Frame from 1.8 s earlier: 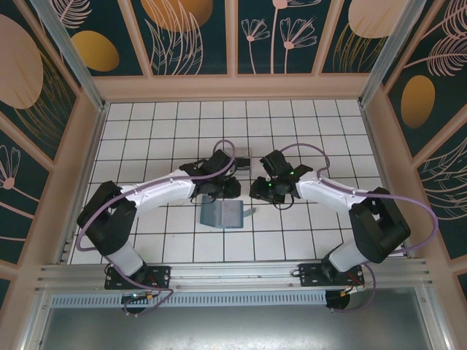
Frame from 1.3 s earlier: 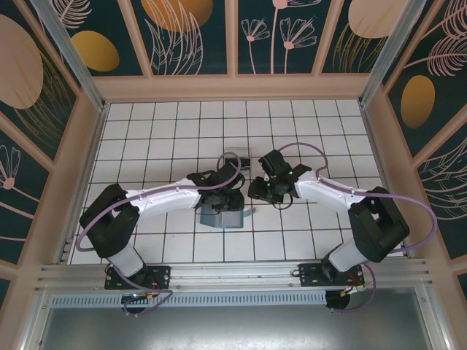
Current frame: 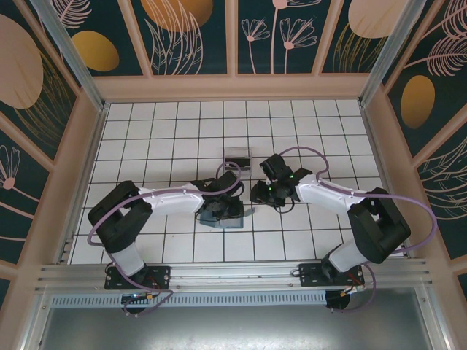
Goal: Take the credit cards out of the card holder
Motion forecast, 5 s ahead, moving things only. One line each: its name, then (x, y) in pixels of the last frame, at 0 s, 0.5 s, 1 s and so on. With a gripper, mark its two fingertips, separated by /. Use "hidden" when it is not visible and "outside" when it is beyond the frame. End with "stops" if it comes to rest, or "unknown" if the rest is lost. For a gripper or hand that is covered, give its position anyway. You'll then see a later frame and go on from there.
robot's left gripper: (234, 214)/(240, 214) (228, 214)/(234, 213) (220, 214)/(227, 214) (216, 213)/(223, 213) (207, 211)/(215, 212) (200, 211)/(208, 213) (199, 204)/(207, 205) (208, 204)/(214, 203) (216, 204)/(222, 203) (216, 206)/(221, 205) (217, 208)/(222, 207)
robot's right gripper: (254, 199)/(263, 201) (253, 199)/(262, 201) (253, 198)/(262, 201) (253, 198)/(261, 201) (253, 198)/(261, 200) (252, 199)/(261, 202) (246, 198)/(255, 200) (237, 201)/(246, 202) (235, 208)/(244, 210) (237, 211)/(245, 212) (238, 211)/(243, 212)

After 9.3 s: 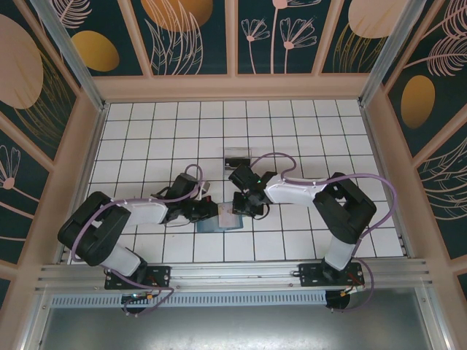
pale pink credit card: (227, 215) (223, 217) (222, 218) (224, 216) (224, 214) (224, 214) (223, 215) (223, 215) (222, 215) (217, 211) (209, 203)
robot's left gripper: (219, 213)/(219, 213) (215, 215)/(216, 215) (213, 217)/(214, 217) (215, 213)/(216, 213) (215, 212)/(216, 212) (217, 214)/(217, 213) (214, 215)/(215, 214) (215, 216)/(218, 215) (217, 216)/(217, 216) (210, 212)/(211, 212) (205, 204)/(206, 203)

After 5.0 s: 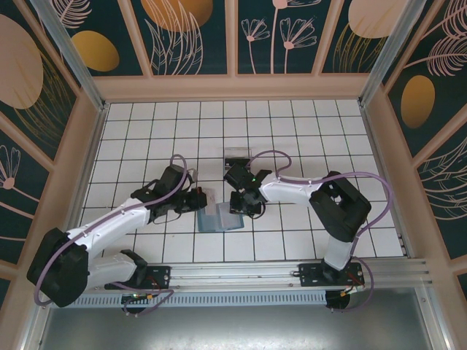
pale pink credit card: (209, 202) (211, 187) (220, 165) (228, 156) (234, 151) stops
robot's left gripper: (205, 201)/(206, 201) (210, 185)/(211, 185) (216, 168)/(217, 168) (222, 160)/(223, 160) (231, 144)/(231, 145) (235, 146)/(235, 147) (236, 155)/(236, 156) (235, 146)/(235, 151) (235, 141)/(236, 147) (233, 145)/(234, 149) (227, 139)/(230, 142)
robot's right gripper: (236, 212)/(243, 213) (240, 205)/(248, 206) (258, 190)/(266, 193) (259, 190)/(268, 193) (261, 189)/(269, 191) (262, 191)/(270, 194) (263, 193)/(271, 195) (263, 194)/(271, 196) (263, 195)/(271, 197) (263, 194)/(271, 197) (258, 196)/(266, 198)

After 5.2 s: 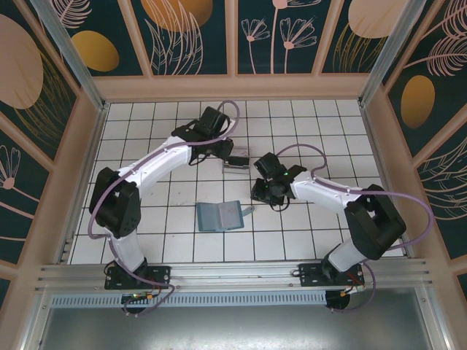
robot's left gripper: (225, 146)/(229, 148) (225, 165)/(229, 165) (226, 179)/(230, 179) (224, 199)/(228, 199) (230, 206)/(233, 206) (234, 217)/(237, 217) (230, 218)/(233, 218) (222, 215)/(225, 215) (214, 211)/(217, 211) (208, 209)/(212, 209) (200, 211)/(203, 211)
robot's right gripper: (256, 197)/(264, 199) (246, 202)/(252, 203) (247, 212)/(250, 212) (249, 216)/(254, 217) (248, 216)/(249, 216) (249, 215)/(249, 215) (249, 215)/(250, 215) (250, 215)/(250, 216) (250, 214)/(250, 214) (249, 212)/(250, 212) (248, 210)/(249, 210)

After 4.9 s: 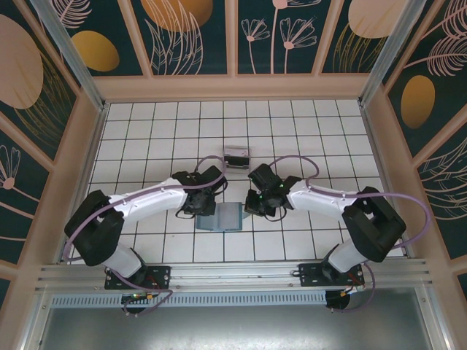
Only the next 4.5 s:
robot's left gripper: (201, 210)/(205, 210) (215, 209)/(219, 209) (227, 216)/(235, 215) (235, 213)/(243, 213) (235, 215)/(244, 215) (226, 215)/(235, 215) (216, 214)/(226, 215) (206, 211)/(216, 214) (200, 209)/(210, 212) (190, 214)/(200, 216)
robot's right gripper: (248, 210)/(249, 210) (249, 207)/(256, 209) (252, 206)/(261, 209) (257, 207)/(266, 210) (259, 208)/(268, 211) (259, 208)/(267, 211) (259, 208)/(268, 211) (258, 208)/(267, 211) (245, 208)/(255, 211) (245, 216)/(249, 217)

